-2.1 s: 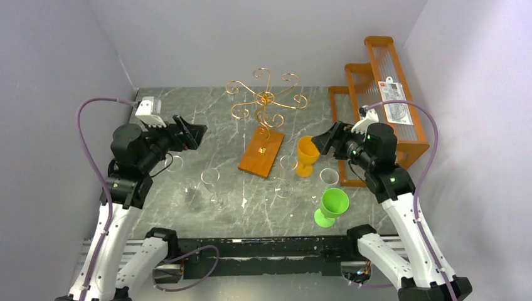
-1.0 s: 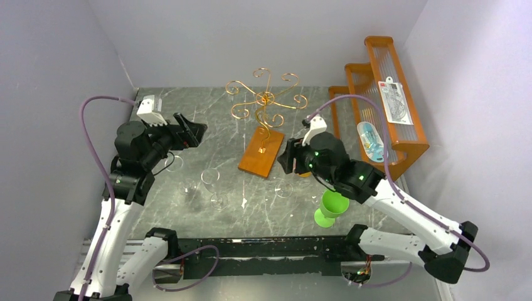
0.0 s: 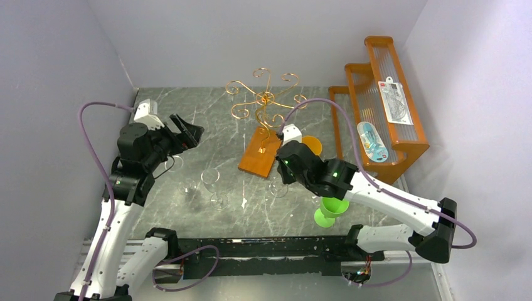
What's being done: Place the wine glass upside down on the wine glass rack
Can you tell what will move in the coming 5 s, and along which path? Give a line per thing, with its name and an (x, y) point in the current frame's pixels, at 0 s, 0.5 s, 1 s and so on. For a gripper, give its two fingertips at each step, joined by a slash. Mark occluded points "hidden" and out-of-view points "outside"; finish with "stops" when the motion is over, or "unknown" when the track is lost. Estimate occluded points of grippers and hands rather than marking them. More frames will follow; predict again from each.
clear champagne flute: (283, 174) (266, 162) (244, 147) (220, 136) (202, 138) (197, 137) (195, 137) (192, 139) (197, 132) (203, 124) (213, 118)
robot's left gripper: (181, 135)/(202, 128) (191, 151)/(205, 136) (180, 147)/(191, 129) (197, 153)/(199, 131) (200, 142)/(199, 132) (191, 143)/(186, 130) (188, 135)/(183, 128) (186, 130)/(185, 129) (180, 115)/(180, 114) (196, 113)/(198, 113) (224, 110)/(224, 111)
robot's right gripper: (279, 168)/(280, 168) (277, 158)/(278, 158) (261, 146)/(262, 145) (238, 137)/(238, 136) (214, 148)/(215, 147) (213, 148)/(214, 147) (213, 149)/(213, 148) (209, 158)/(215, 146) (230, 160)/(243, 139) (246, 139)/(265, 128) (265, 130)/(283, 130)

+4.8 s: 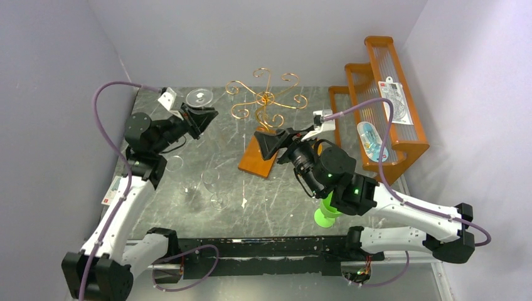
clear champagne flute: (206, 119) (221, 117) (233, 115) (239, 113) (240, 109) (238, 104) (237, 101) (234, 99) (231, 99) (225, 97) (224, 101)
gold wire glass rack with wooden base: (264, 121) (264, 121) (264, 121) (264, 121) (261, 120) (258, 119) (257, 119) (254, 117) stops
robot's left gripper: (216, 111)/(217, 112) (238, 113)/(239, 114) (245, 110)/(245, 111) (248, 108)/(248, 110) (248, 104)/(248, 105) (245, 96)/(246, 96) (242, 92)/(243, 92) (238, 92)/(239, 92) (236, 91)/(237, 91) (230, 87)/(231, 88) (229, 94)/(230, 95)
robot's right gripper: (257, 131)/(277, 129) (277, 130)/(294, 133) (284, 125)/(300, 130) (280, 127)/(296, 131) (276, 128)/(293, 132) stops

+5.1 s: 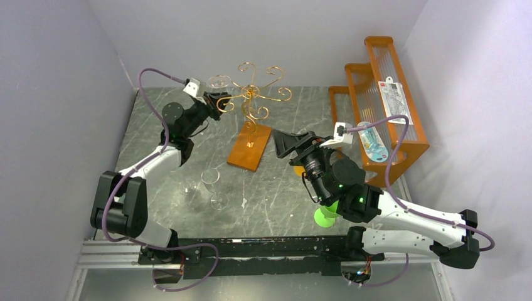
clear champagne flute: (214, 188) (214, 188) (214, 188) (214, 188) (214, 188) (214, 188) (214, 188) (215, 189) (222, 184) (235, 163) (228, 153)
robot's left gripper: (230, 95)/(231, 96) (229, 96)/(237, 101) (215, 98)/(227, 102) (194, 111)/(215, 112) (165, 117)/(192, 116) (117, 116)/(149, 110) (112, 121)/(145, 114) (120, 122)/(152, 115) (153, 132)/(176, 124) (183, 159)/(195, 144) (209, 170)/(210, 152)
robot's right gripper: (275, 129)/(290, 133) (274, 130)/(290, 133) (276, 131)/(292, 134) (276, 138)/(296, 140) (234, 168)/(247, 160) (191, 185)/(201, 178) (193, 185)/(203, 179) (200, 183)/(202, 182) (218, 178)/(219, 178) (244, 162)/(244, 162) (242, 153)/(243, 153)

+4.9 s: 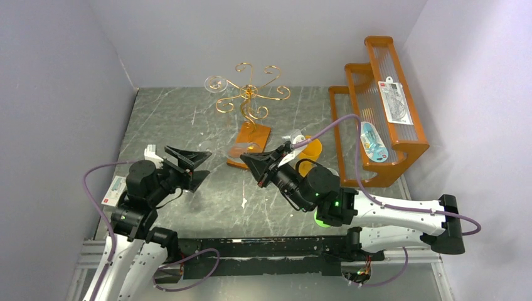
clear champagne flute: (229, 153) (220, 152) (215, 150) (213, 146) (212, 144) (213, 141) (214, 140) (218, 146) (227, 148) (234, 141) (238, 136)
robot's left gripper: (208, 170)/(210, 153) (212, 161)/(205, 142) (213, 149)/(208, 138) (210, 141)/(206, 135) (209, 135)/(207, 132) (205, 126)/(205, 125) (212, 125)/(214, 125) (225, 144)/(226, 146) (237, 148)/(238, 149) (243, 137)/(244, 138) (244, 130)/(245, 131)
robot's right gripper: (243, 153)/(243, 153) (235, 155)/(235, 155) (229, 157)/(229, 157) (230, 160)/(231, 160) (231, 162)/(231, 162) (230, 169)/(240, 158) (254, 174)/(267, 161) (257, 170)/(271, 159) (260, 165)/(275, 155) (253, 159)/(270, 151) (252, 157)/(268, 151)

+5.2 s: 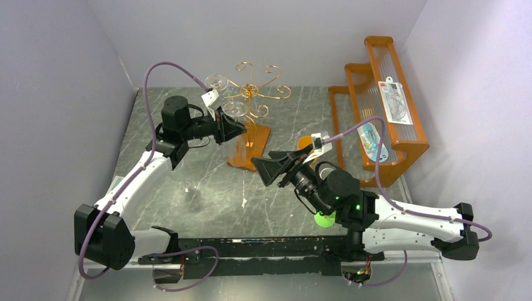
clear champagne flute: (239, 134) (237, 130) (235, 133) (235, 134) (234, 134) (234, 136) (235, 135) (234, 134) (234, 133) (235, 128) (234, 122)
robot's left gripper: (245, 129)/(246, 130) (244, 124)/(245, 125) (243, 127)/(244, 129) (242, 127)/(243, 128) (241, 126)/(242, 127) (239, 128)/(240, 130) (237, 129)/(238, 130) (239, 127)/(241, 131) (238, 128)/(240, 132) (239, 121)/(242, 124) (237, 117)/(240, 120)
robot's right gripper: (253, 157)/(269, 151) (253, 157)/(269, 152) (243, 145)/(259, 142) (226, 112)/(241, 114) (234, 109)/(244, 111) (237, 111)/(237, 111) (244, 108)/(244, 108) (239, 109)/(239, 110) (237, 106)/(242, 115) (261, 110)/(265, 119) (270, 115)/(274, 119)

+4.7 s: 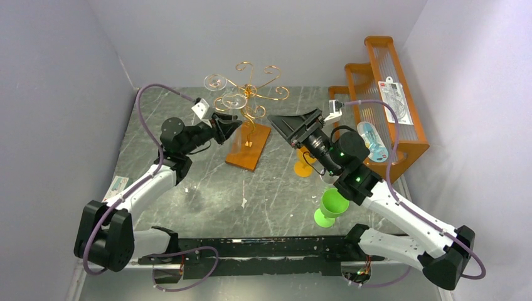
orange plastic goblet: (308, 155) (308, 155) (308, 155) (308, 155) (308, 155) (308, 155) (308, 155) (308, 155) (308, 155) (305, 154) (317, 136)
robot's left gripper: (238, 118)/(241, 122) (234, 114)/(238, 117) (224, 115)/(228, 117) (227, 120)/(231, 122) (229, 121)/(234, 125) (221, 121)/(234, 130) (199, 133)/(221, 140) (189, 135)/(211, 138) (189, 135)/(212, 137) (185, 129)/(207, 131) (182, 117)/(205, 119)
robot's right gripper: (269, 115)/(273, 121) (271, 115)/(274, 119) (270, 117)/(274, 121) (270, 118)/(273, 122) (269, 120)/(273, 124) (271, 127)/(277, 132) (285, 139)/(300, 144) (290, 146)/(305, 150) (295, 143)/(305, 145) (296, 145)/(296, 145) (315, 127)/(315, 127)

